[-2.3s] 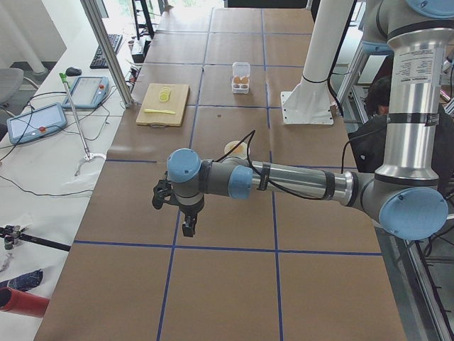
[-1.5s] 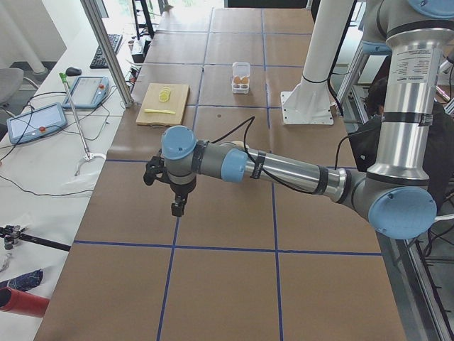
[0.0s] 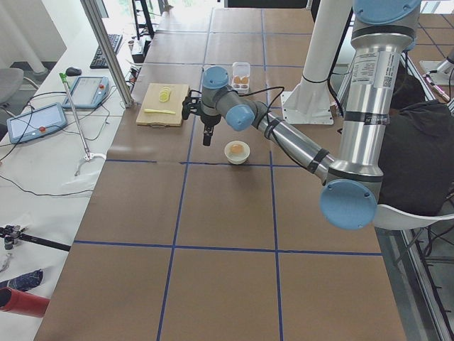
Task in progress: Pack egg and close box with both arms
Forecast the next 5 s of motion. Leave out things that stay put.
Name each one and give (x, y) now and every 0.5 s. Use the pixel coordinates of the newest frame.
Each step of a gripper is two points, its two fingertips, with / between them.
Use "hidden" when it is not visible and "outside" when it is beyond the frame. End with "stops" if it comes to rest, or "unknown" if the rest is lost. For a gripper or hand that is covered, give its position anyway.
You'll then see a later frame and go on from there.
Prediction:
brown egg: (236, 149) (236, 149) (236, 149) (236, 149) (236, 149) (236, 149) (236, 149) (236, 149) (236, 149) (235, 144) (234, 138)
robot's left gripper: (211, 145)/(214, 128) (227, 149)/(226, 134) (231, 153)/(230, 140) (237, 154)/(235, 141) (236, 156)/(234, 143) (236, 157)/(235, 144) (239, 158)/(238, 146) (240, 158)/(238, 147) (240, 158)/(239, 148) (240, 156)/(239, 149) (241, 151)/(239, 143)

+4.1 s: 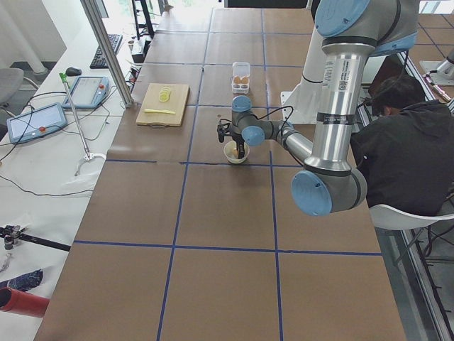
brown egg: (236, 149) (235, 143) (234, 137) (226, 121) (232, 100) (237, 81) (235, 77) (234, 77) (234, 78) (236, 82) (236, 84)
robot's left gripper: (240, 158)/(239, 149) (239, 156)/(238, 149) (241, 149)/(240, 141) (231, 131)/(229, 124) (229, 100)/(228, 92) (237, 86)/(237, 78) (236, 83)/(237, 75) (235, 84)/(236, 77) (234, 84)/(236, 77) (234, 84)/(237, 71) (231, 79)/(234, 65)

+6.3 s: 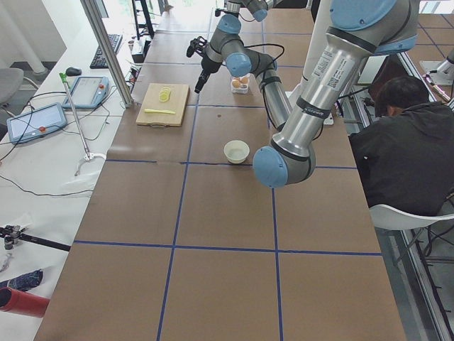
robot's left gripper: (198, 93)/(205, 80) (188, 93)/(196, 81) (184, 96)/(193, 84) (180, 104)/(190, 93) (186, 116)/(196, 104) (178, 140)/(189, 128) (163, 182)/(178, 166) (169, 211)/(183, 191) (173, 227)/(186, 206) (180, 234)/(192, 212) (187, 239)/(197, 216)
robot's right gripper: (226, 45)/(228, 42) (238, 57)/(238, 57) (243, 68)/(243, 68) (240, 81)/(240, 81) (237, 82)/(237, 81) (224, 70)/(225, 65) (213, 48)/(212, 39) (215, 18)/(212, 11) (218, 8)/(217, 1) (223, 9)/(223, 3) (229, 9)/(229, 3)

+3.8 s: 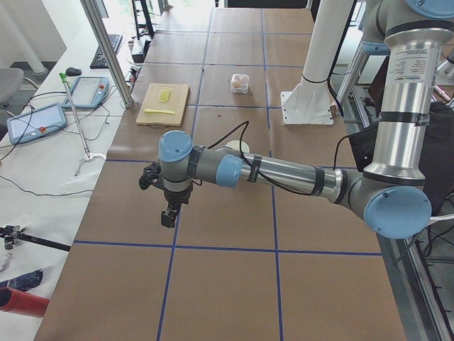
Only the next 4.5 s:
robot's left gripper: (172, 224)/(185, 203) (176, 231)/(188, 209) (186, 238)/(197, 215) (187, 241)/(198, 218) (191, 248)/(201, 224) (193, 249)/(202, 226) (192, 249)/(202, 225) (192, 248)/(199, 224) stops
robot's right gripper: (217, 9)/(216, 2) (220, 8)/(220, 2) (228, 10)/(228, 4) (229, 7)/(229, 1) stops

